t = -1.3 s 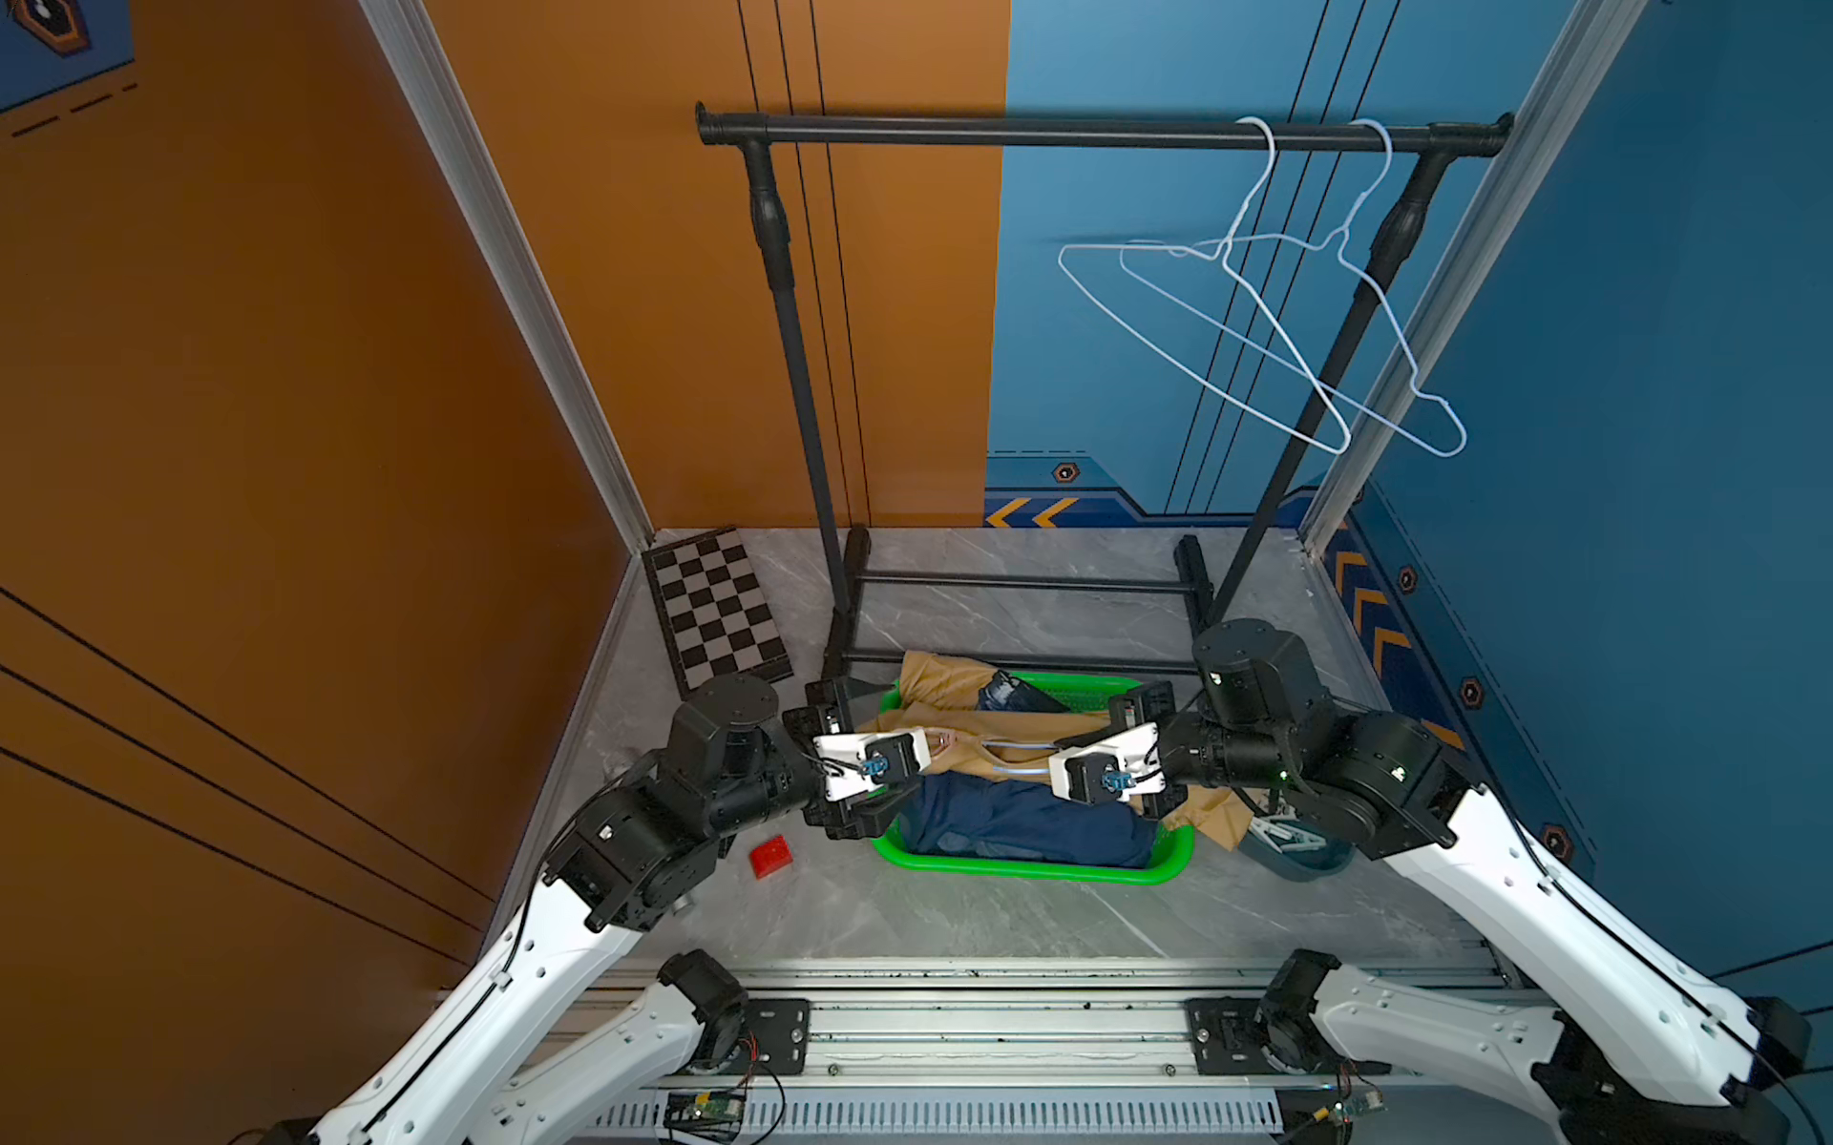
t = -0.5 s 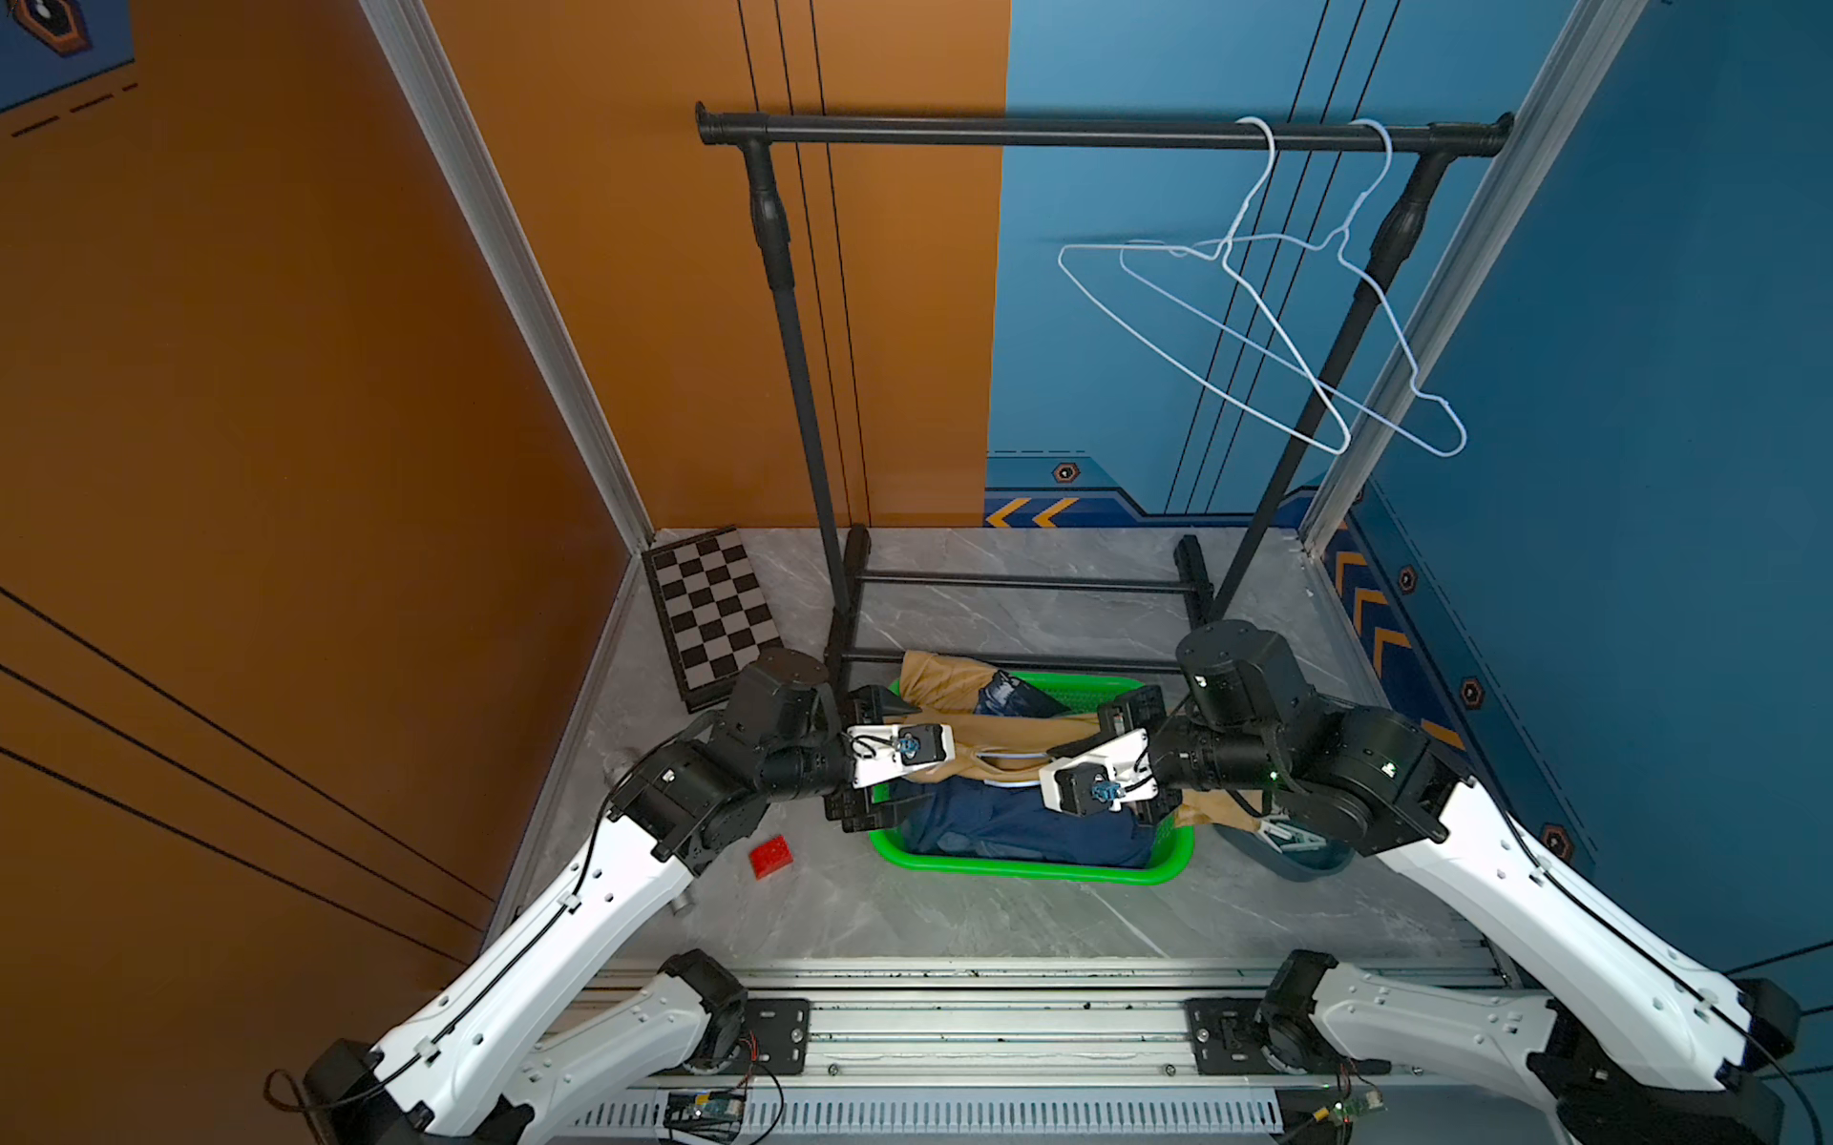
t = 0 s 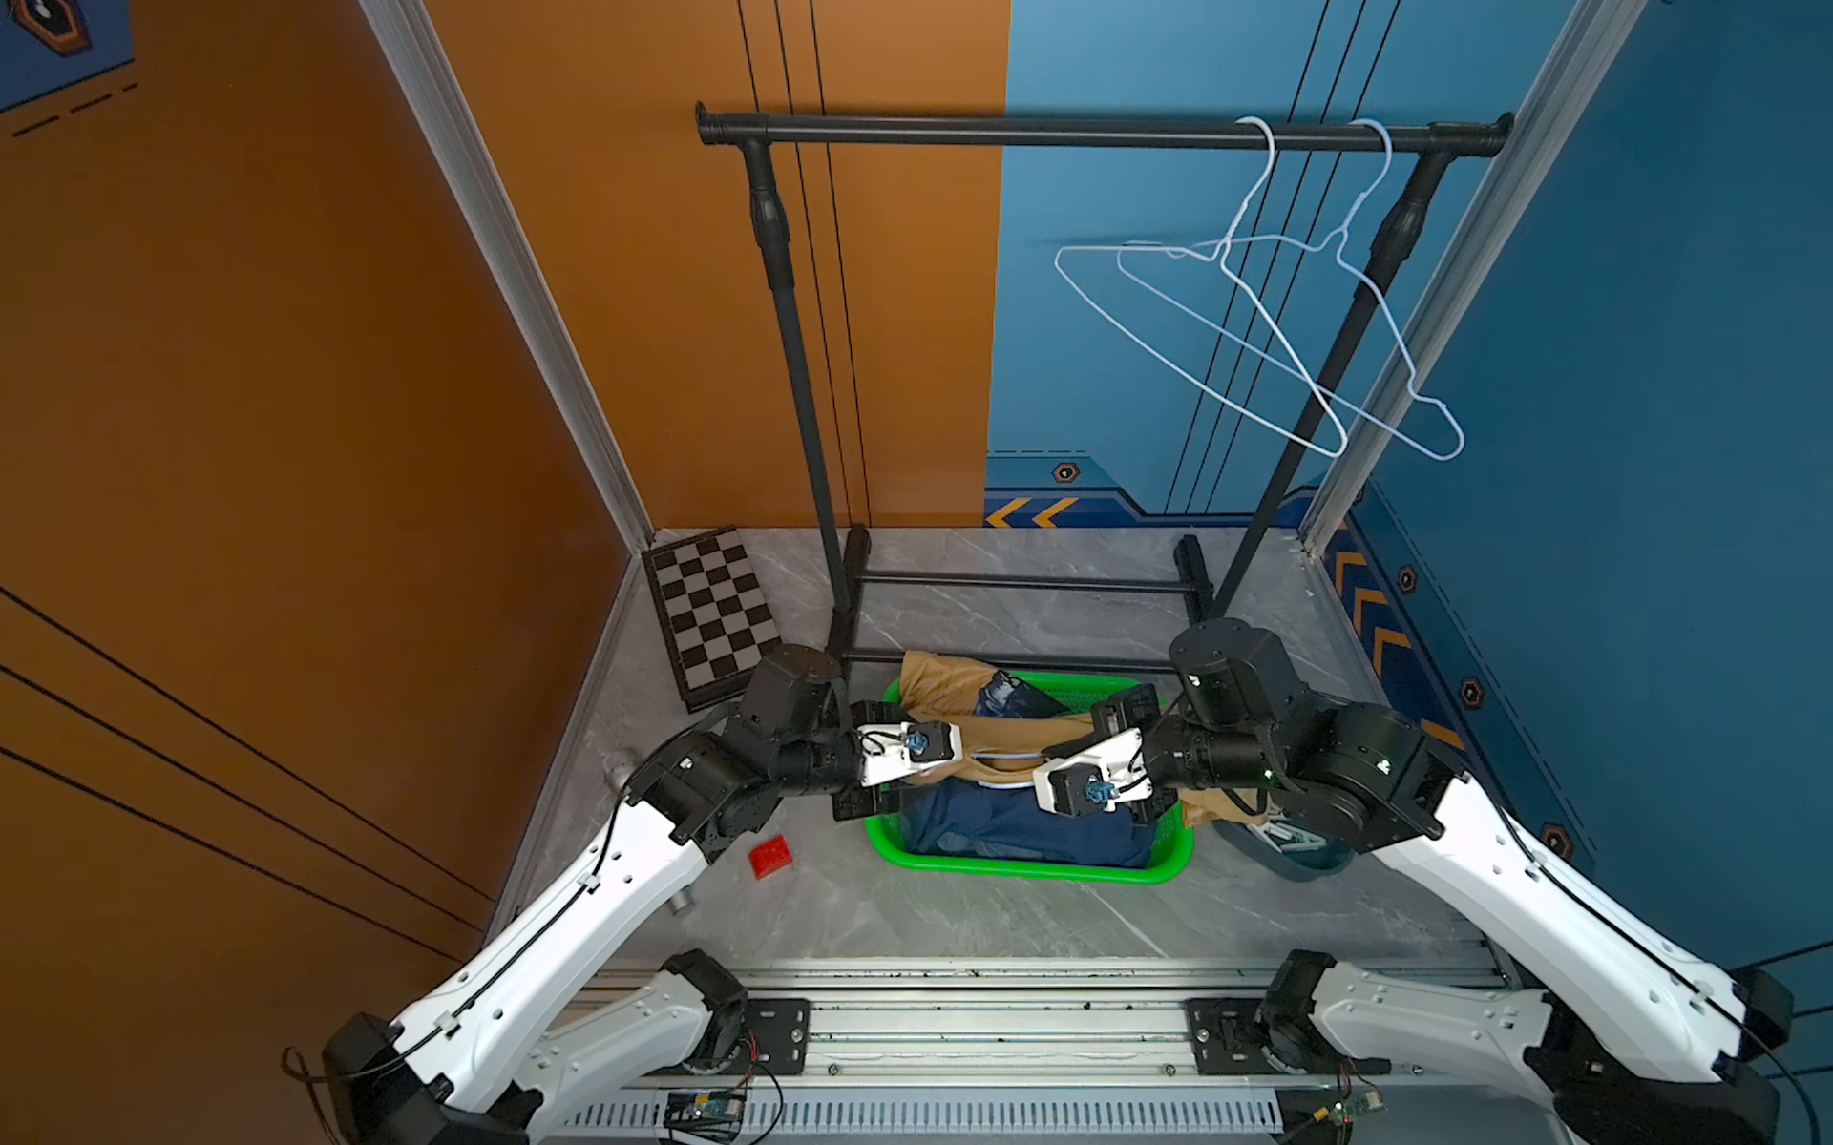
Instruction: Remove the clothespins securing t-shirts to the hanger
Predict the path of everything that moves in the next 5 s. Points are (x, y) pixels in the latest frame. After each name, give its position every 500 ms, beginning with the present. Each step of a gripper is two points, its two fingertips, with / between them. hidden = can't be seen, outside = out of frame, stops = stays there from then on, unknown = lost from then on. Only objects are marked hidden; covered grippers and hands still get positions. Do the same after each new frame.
white wire hanger: (1022, 753) (1022, 748) (1022, 743) (1022, 739) (1007, 689) (997, 682) (1026, 693) (1049, 699) (1059, 704) stops
robot's left gripper: (928, 733)/(933, 786) (932, 746)/(935, 775) (929, 743)/(931, 765) (911, 732)/(915, 752) (883, 722)/(889, 741) (874, 733)/(881, 752) (933, 766)/(936, 785) (960, 780)/(961, 798) (964, 764)/(967, 782) (968, 721)/(975, 738) (970, 685)/(980, 699)
robot's right gripper: (1048, 757)/(1047, 752) (1048, 755)/(1048, 751) (1050, 755)/(1049, 751) (1050, 735)/(1050, 731) (1024, 685)/(1024, 680) (970, 638)/(971, 634) (1045, 675)/(1047, 673) (1054, 678)/(1061, 672) (1076, 688)/(1102, 673) (1073, 706)/(1110, 662) (977, 733)/(1011, 678)

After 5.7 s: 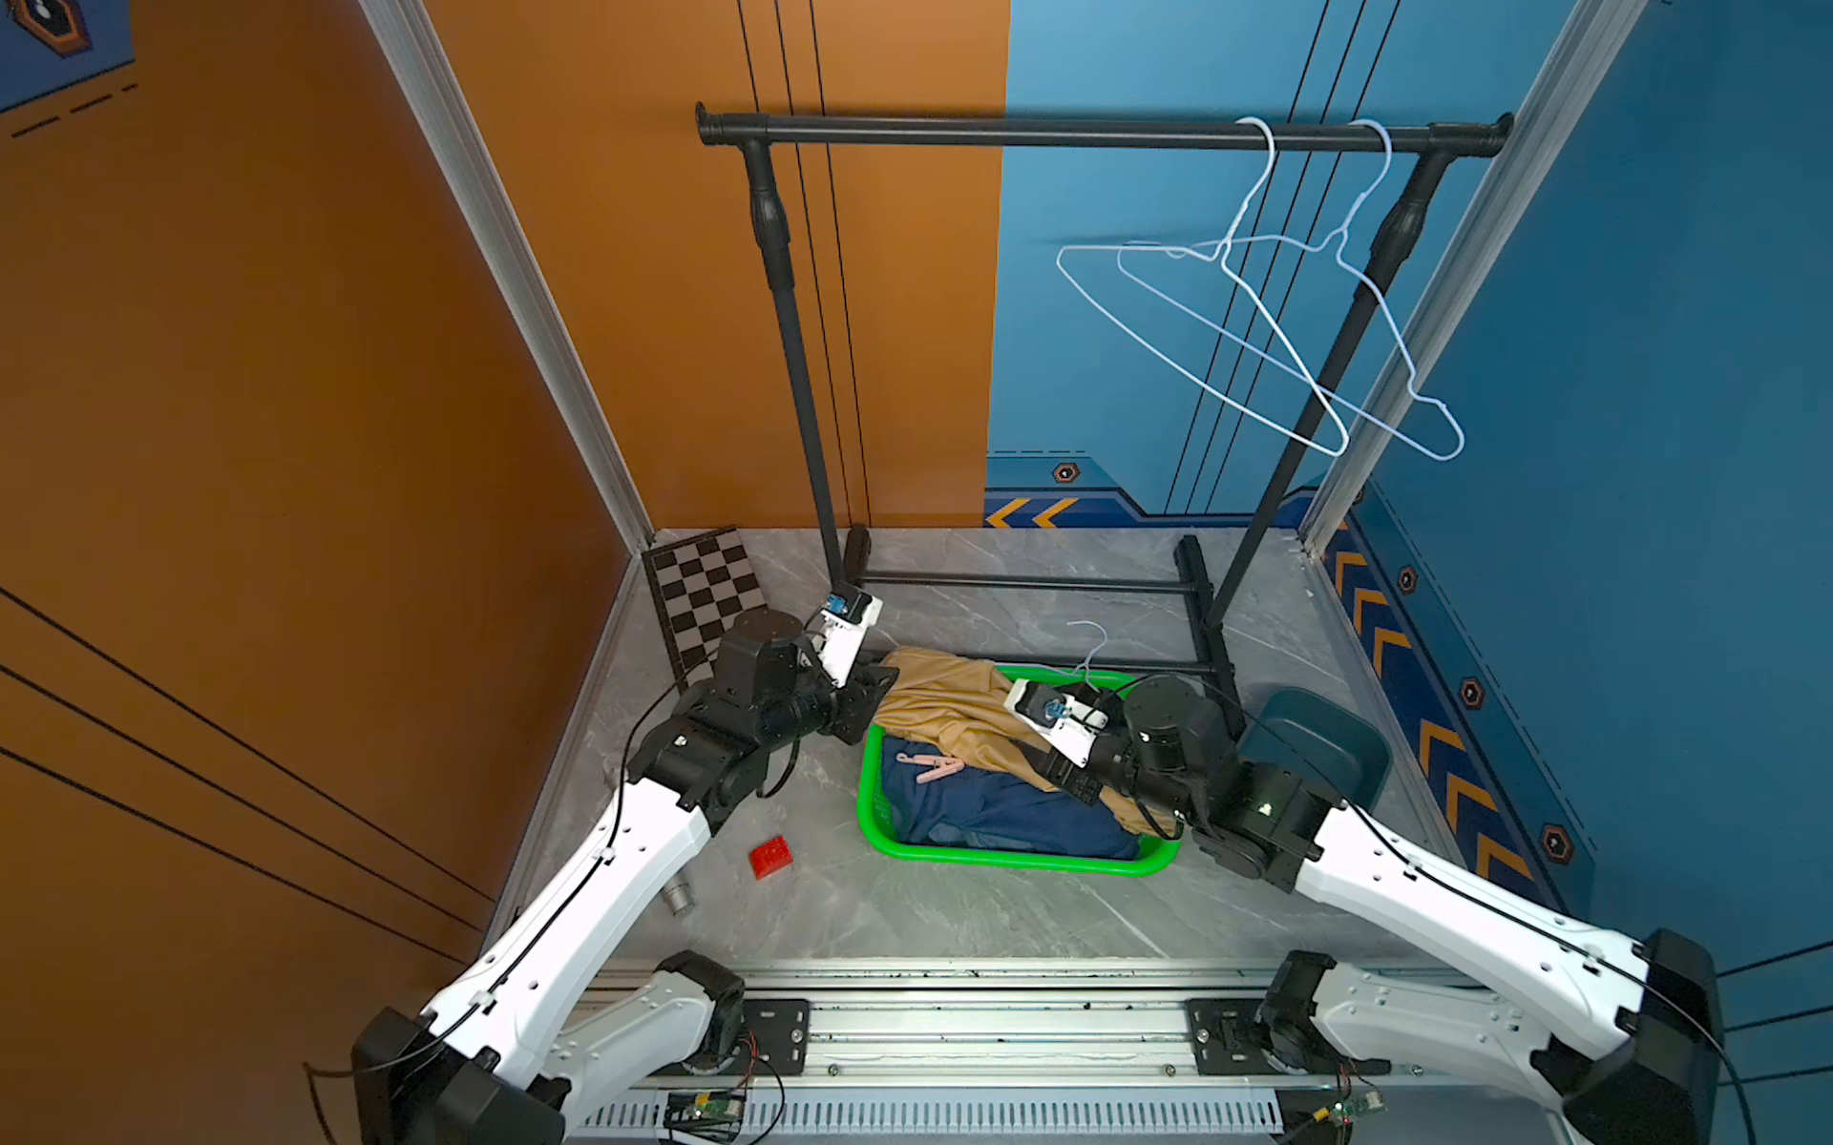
pink clothespin: (934, 767) (934, 767) hidden hidden hidden hidden hidden (1269, 777) stops
robot's left gripper: (870, 659)/(896, 674) (833, 704)/(865, 718) (826, 723)/(861, 736) (826, 724)/(862, 737) (829, 725)/(864, 738) (888, 714)/(921, 736) (1034, 705)/(1063, 737) (1099, 714)/(1127, 751) (1114, 733)/(1142, 771) (1108, 734)/(1136, 773) (1048, 690)/(1083, 733)
robot's right gripper: (1012, 737)/(1035, 694) (944, 776)/(947, 747) (925, 794)/(926, 762) (931, 765)/(932, 753) (930, 742)/(932, 731) (1000, 675)/(1006, 666) (1214, 681)/(1224, 678) (1279, 746)/(1290, 746) (1269, 763)/(1279, 762) (1252, 775)/(1281, 770) (1243, 735)/(1300, 722)

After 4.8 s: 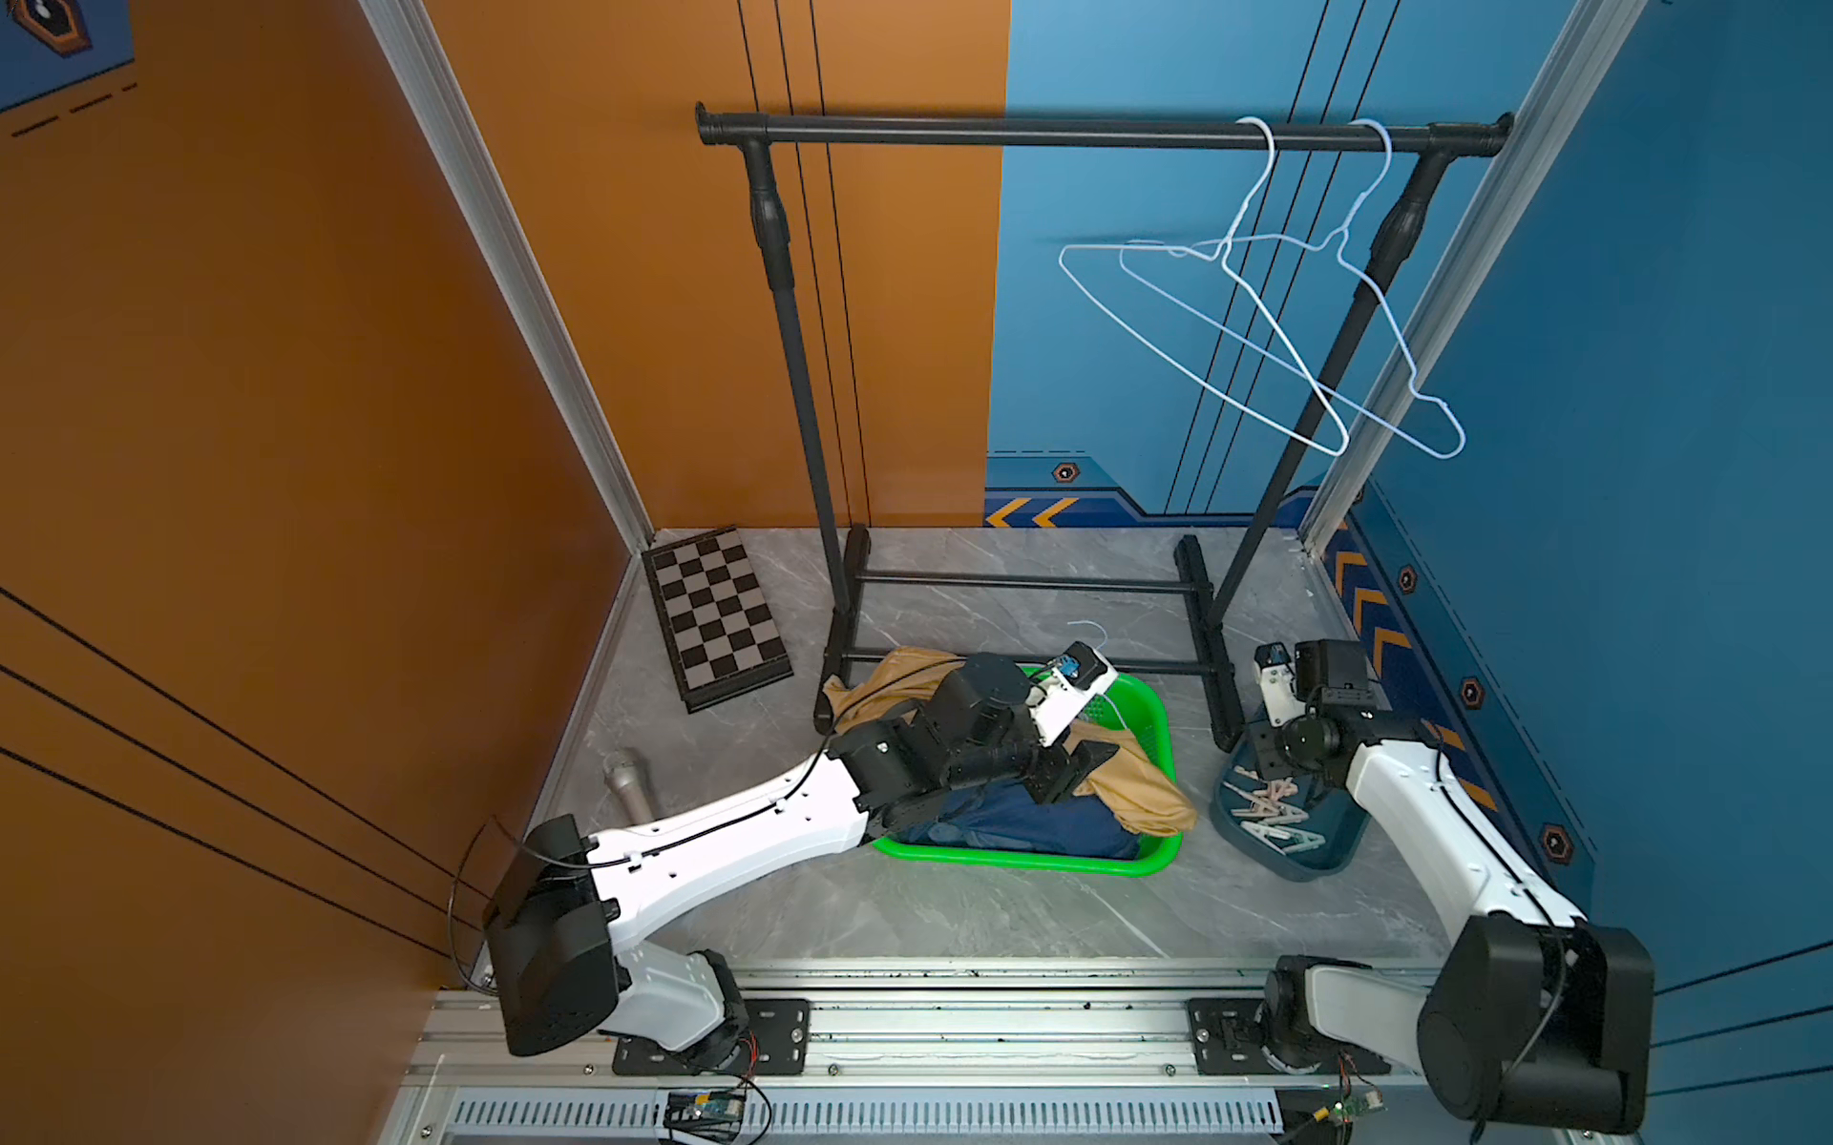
white wire hanger: (1066, 704) (1066, 704) (1066, 704) (1066, 704) (1059, 698) (1038, 679) (1025, 664) (1038, 650) (1052, 654) (1059, 653) (1087, 648)
robot's left gripper: (1082, 708)/(1114, 750) (988, 679)/(1027, 718) (924, 678)/(967, 710) (916, 682)/(959, 713) (912, 683)/(954, 714) (898, 683)/(942, 713) (881, 679)/(926, 710) (825, 644)/(881, 675) (849, 606)/(888, 648) (899, 614)/(909, 629) (871, 598)/(873, 598)
robot's right gripper: (1256, 751)/(1299, 742) (1199, 710)/(1268, 690) (1102, 699)/(1161, 689) (1069, 696)/(1119, 691) (1055, 709)/(1095, 710) (1029, 669)/(1053, 672) (1012, 640)/(1014, 640) (1045, 625)/(1046, 623) (1067, 639)/(1068, 637) (1073, 638)/(1074, 636) (1109, 630)/(1110, 628)

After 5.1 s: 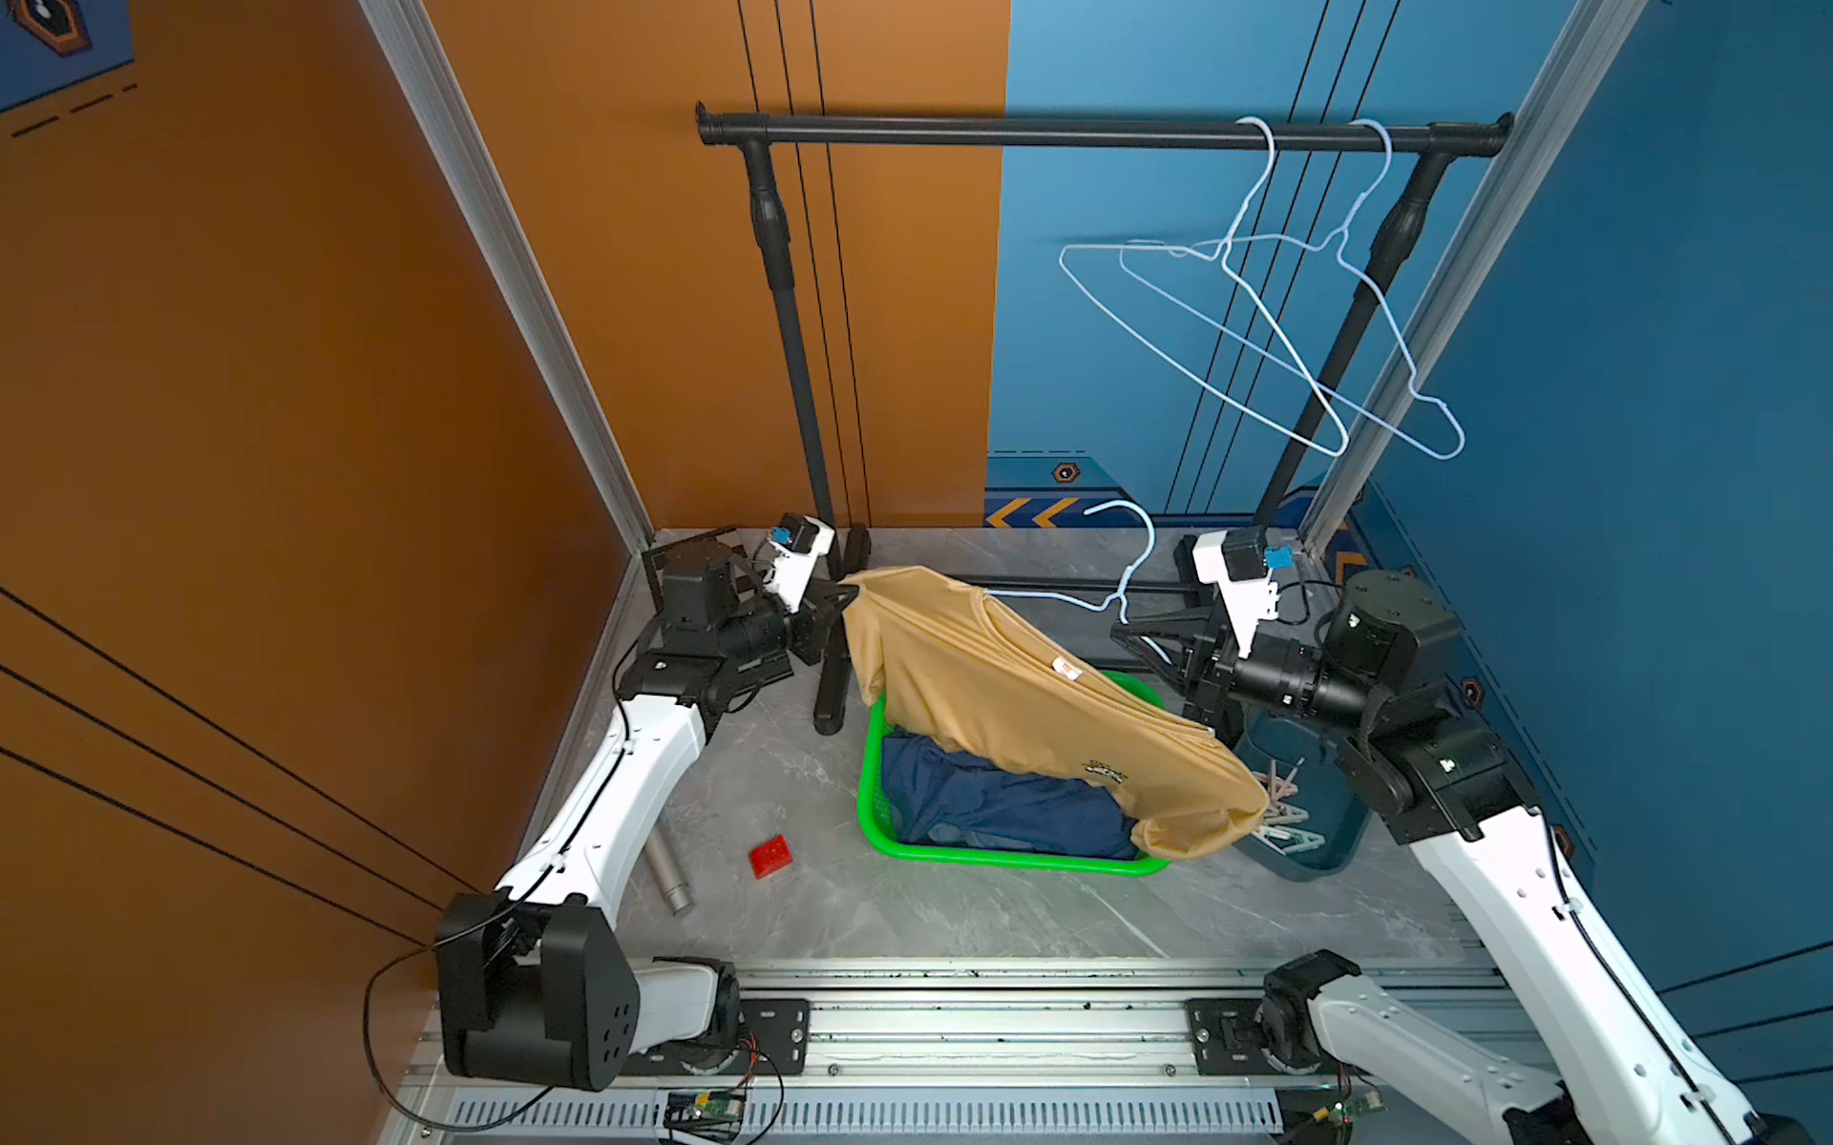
tan t-shirt: (1042, 710) (1045, 712) (1035, 717) (1006, 698) (1001, 717) (998, 677) (1014, 732) (1032, 773) (1034, 783) stops
white wire hanger: (1091, 647) (1139, 651) (1141, 611) (1028, 537) (973, 421) (1052, 382) (1202, 416) (1294, 461) (1326, 494) (1313, 529) (1281, 607)
robot's left gripper: (854, 589)/(855, 590) (799, 587)/(800, 587) (772, 597)/(773, 597) (781, 538)/(782, 539) (867, 567)/(869, 567) (896, 504)/(898, 505) (987, 555)/(989, 556) (1120, 675)/(1122, 676) (1118, 685)/(1119, 686) (1094, 779)/(1095, 780) (1060, 707)/(1110, 740)
robot's right gripper: (1116, 630)/(1117, 628) (1180, 649)/(1181, 647) (1200, 631)/(1201, 629) (1073, 573)/(1075, 571) (1010, 450)/(1011, 448) (1065, 426)/(1067, 424) (1215, 454)/(1217, 452) (1328, 497)/(1330, 495) (1347, 536)/(1350, 534) (1335, 546)/(1338, 545) (1304, 628)/(1306, 626)

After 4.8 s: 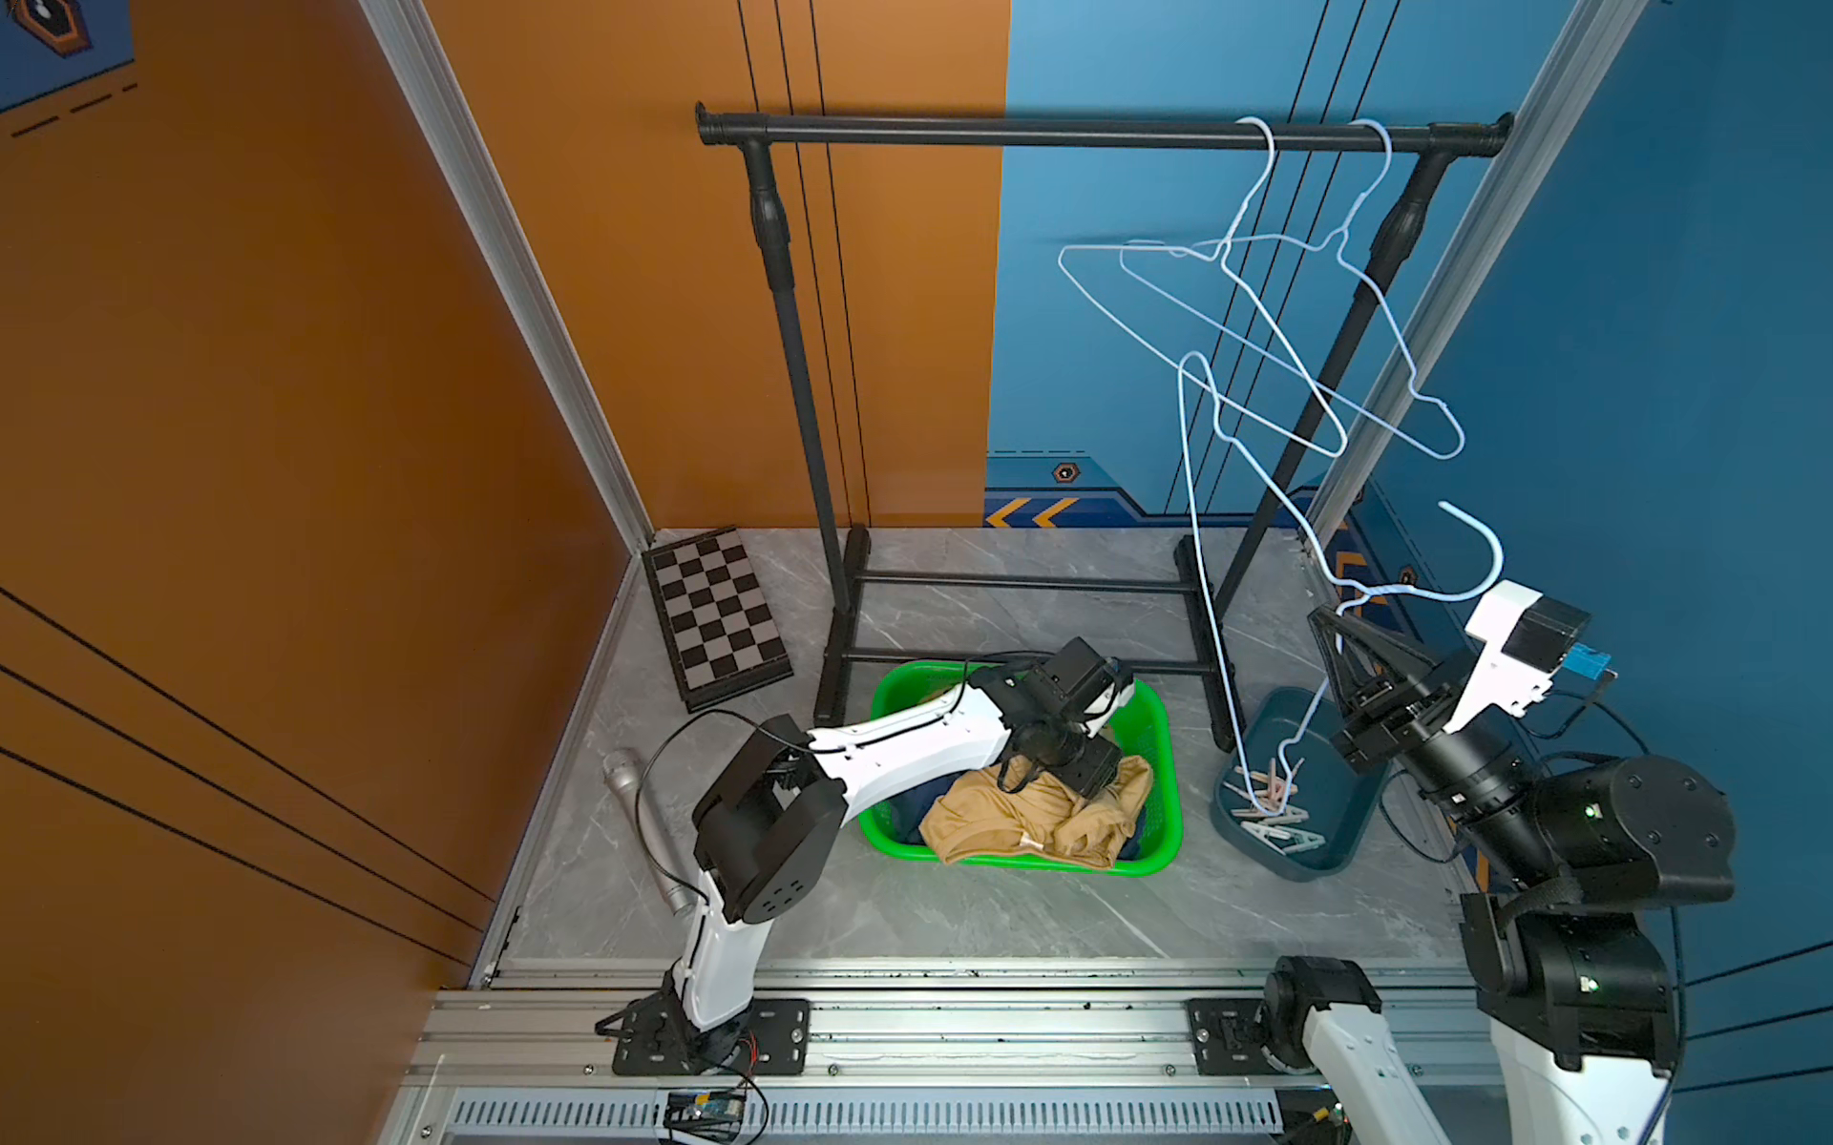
white wire hanger: (1292, 578) (1259, 664) (1229, 719) (1202, 745) (1185, 752) (1174, 750) (1171, 744) (1149, 721) (1121, 696) (1108, 681) (1101, 676)
robot's left gripper: (1076, 749)/(1112, 775) (1015, 658)/(1070, 698) (1089, 639)/(1098, 708) (1154, 626)/(1153, 676) (1157, 642)/(1157, 678) (1130, 627)/(1132, 654) (1124, 645)/(1124, 649) (1089, 619)/(1090, 623) (1056, 605)/(1057, 609) (1038, 606)/(1039, 609) (1030, 605)/(1032, 608)
robot's right gripper: (1315, 608)/(1318, 606) (1275, 668)/(1278, 667) (1256, 702)/(1258, 701) (1214, 713)/(1216, 712) (1175, 723)/(1177, 722) (1172, 716)/(1174, 715) (1163, 710)/(1165, 709) (1160, 725)/(1189, 708) (1174, 745)/(1200, 722) (1176, 754)/(1199, 733) (1187, 748)/(1189, 747)

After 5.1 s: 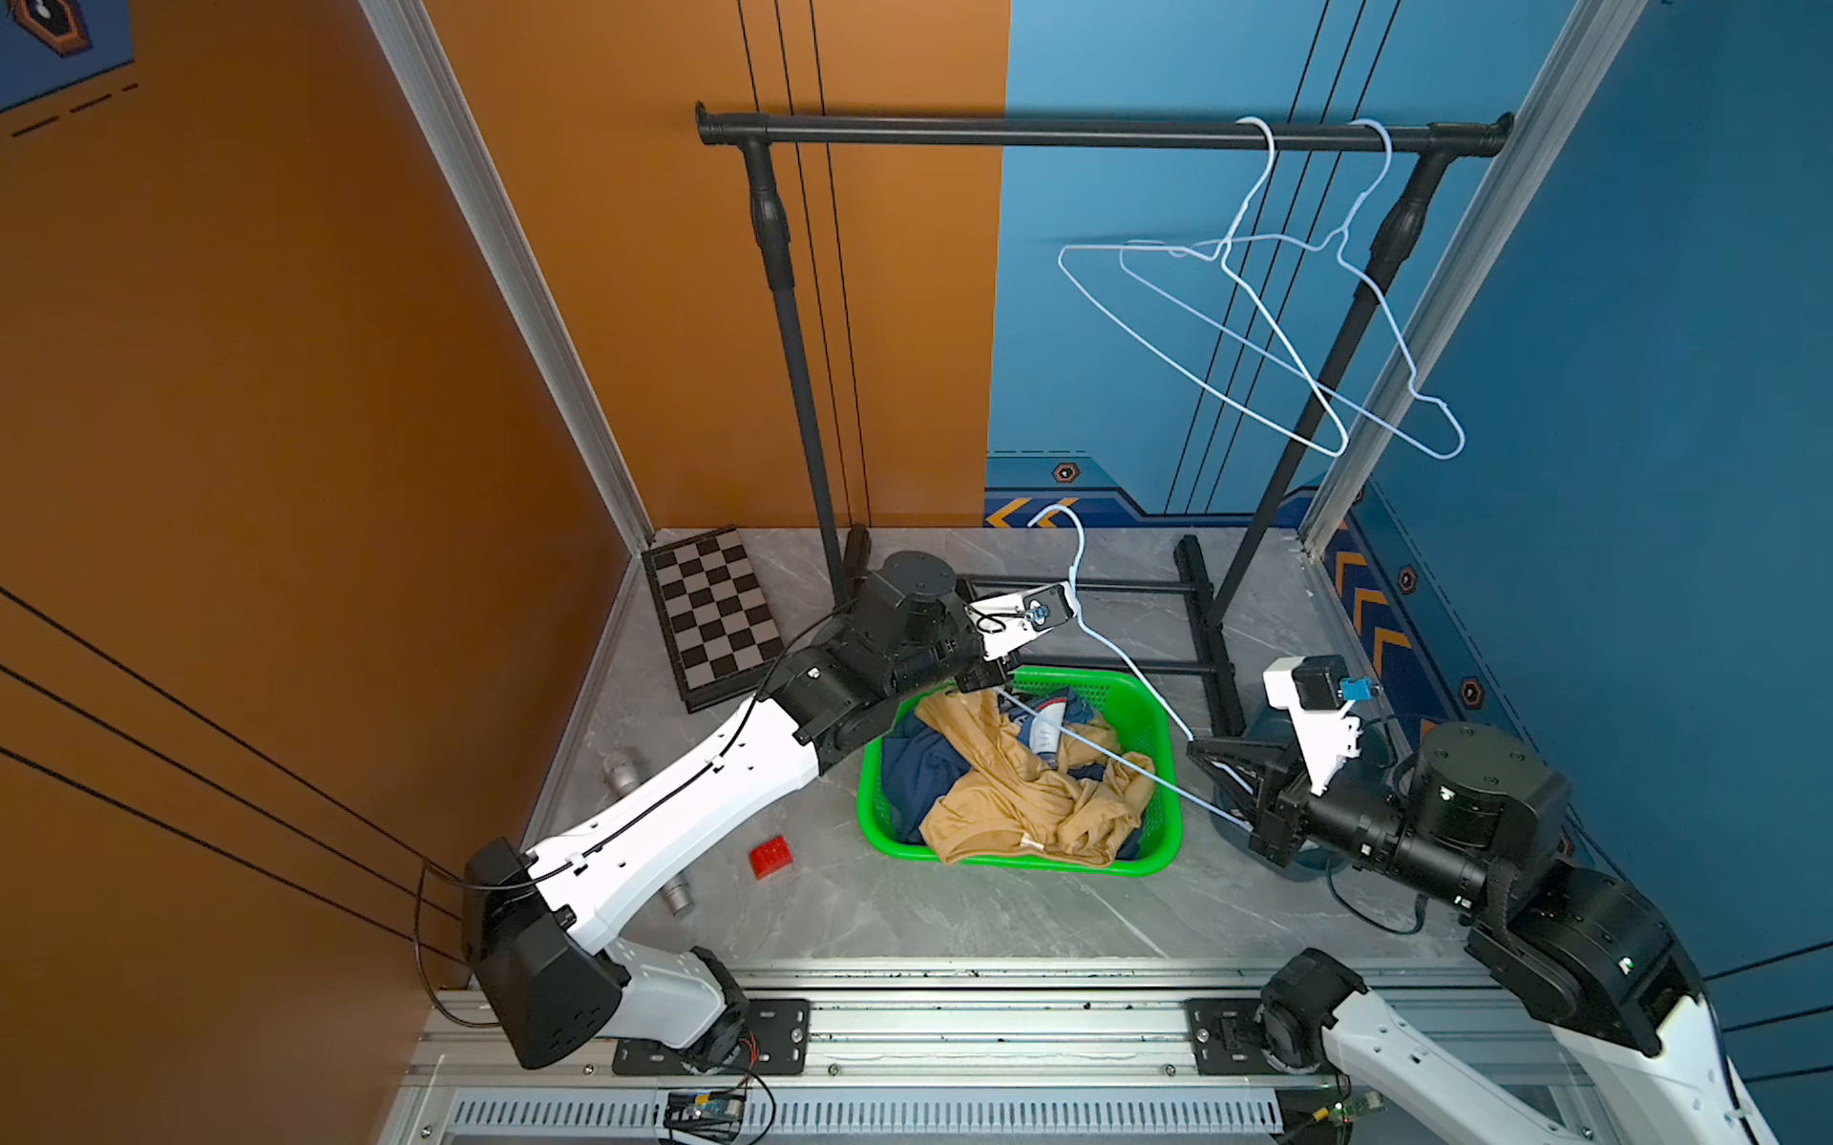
white wire hanger: (1100, 676) (1098, 673) (1110, 600) (1133, 440) (1173, 315) (1173, 303) (1151, 326) (1140, 325) (1130, 324) (1118, 321) (1108, 313)
robot's left gripper: (1029, 601)/(1033, 612) (1008, 565)/(1037, 629) (987, 536)/(1036, 603) (970, 430)/(1042, 490) (952, 313)/(1029, 363) (970, 297)/(1041, 346) (962, 275)/(1032, 327) (910, 392)/(976, 440) (830, 602)/(902, 645) (740, 702)/(816, 719) (725, 717)/(797, 724)
robot's right gripper: (1188, 747)/(1190, 745) (1190, 743)/(1192, 742) (1207, 699)/(1210, 697) (1200, 508)/(1203, 506) (1233, 380)/(1237, 380) (1214, 378)/(1217, 378) (1197, 389)/(1244, 383) (1242, 490)/(1303, 475) (1202, 658)/(1258, 647) (1220, 693)/(1302, 702) (1202, 693)/(1277, 701)

